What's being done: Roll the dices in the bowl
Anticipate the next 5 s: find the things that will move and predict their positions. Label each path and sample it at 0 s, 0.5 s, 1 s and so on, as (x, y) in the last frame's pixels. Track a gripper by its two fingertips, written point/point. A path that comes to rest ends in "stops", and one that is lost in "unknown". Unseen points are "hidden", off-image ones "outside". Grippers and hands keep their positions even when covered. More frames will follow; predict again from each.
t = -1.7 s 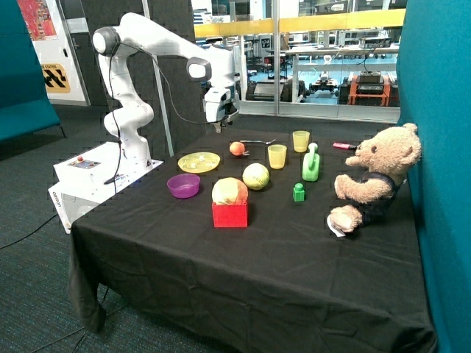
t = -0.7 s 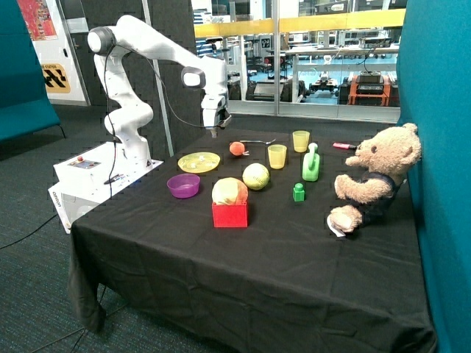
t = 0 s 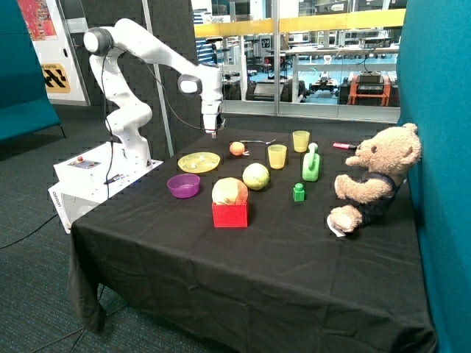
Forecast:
gripper: (215, 137)/(216, 136) (215, 141)/(215, 139) (212, 147)/(211, 144) (208, 152)/(207, 149) (202, 155)/(202, 152) (201, 157)/(200, 154) (201, 159)/(200, 156) (202, 161)/(201, 158) stops

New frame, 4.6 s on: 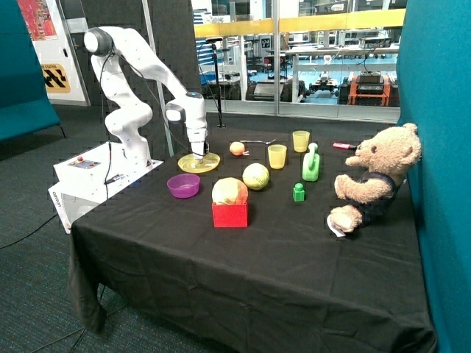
small white die: (201, 157) (202, 149) (203, 140) (205, 131) (201, 131) (198, 131) (194, 132) (192, 136) (190, 140) (181, 179) (184, 187)
gripper: (201, 162)/(201, 161) (199, 161)/(199, 160) (203, 146)/(203, 144) (206, 132)/(206, 131) (206, 127)/(207, 125) (199, 128)/(201, 127) (192, 132)/(195, 131) (185, 138)/(188, 137) (186, 142)/(189, 141) (188, 144)/(191, 142) (187, 145)/(193, 141)

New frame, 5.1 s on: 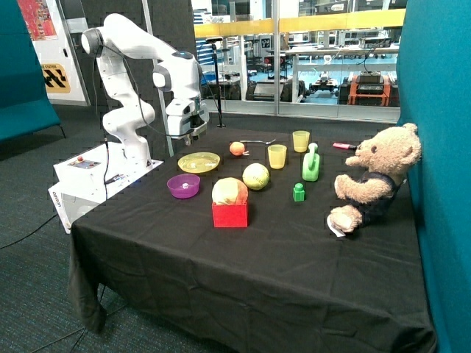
gripper: (189, 144)/(195, 140) (197, 142)/(201, 138) (200, 141)/(201, 138) (199, 143)/(199, 142) (198, 151)/(197, 149) (197, 157)/(197, 154) (196, 161)/(196, 158) (195, 164)/(195, 160) (194, 166)/(195, 162) stops

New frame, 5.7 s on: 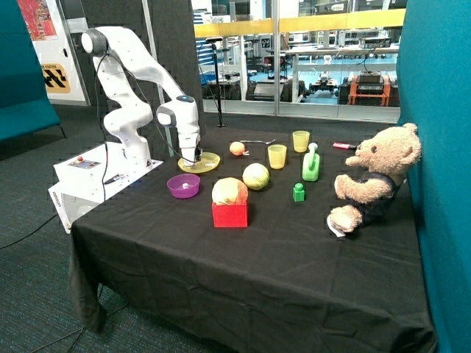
small white die: (193, 165) (191, 165) (195, 155) (199, 143) (203, 130) (200, 127) (195, 129) (187, 135) (183, 144) (182, 163) (182, 181)
gripper: (193, 168)/(193, 166) (192, 169)/(192, 167) (195, 157)/(195, 156) (200, 143)/(200, 142) (203, 132)/(204, 131) (201, 128)/(202, 127) (193, 131)/(196, 130) (184, 137)/(187, 135) (181, 143)/(184, 141) (182, 146)/(186, 144) (180, 148)/(189, 144)

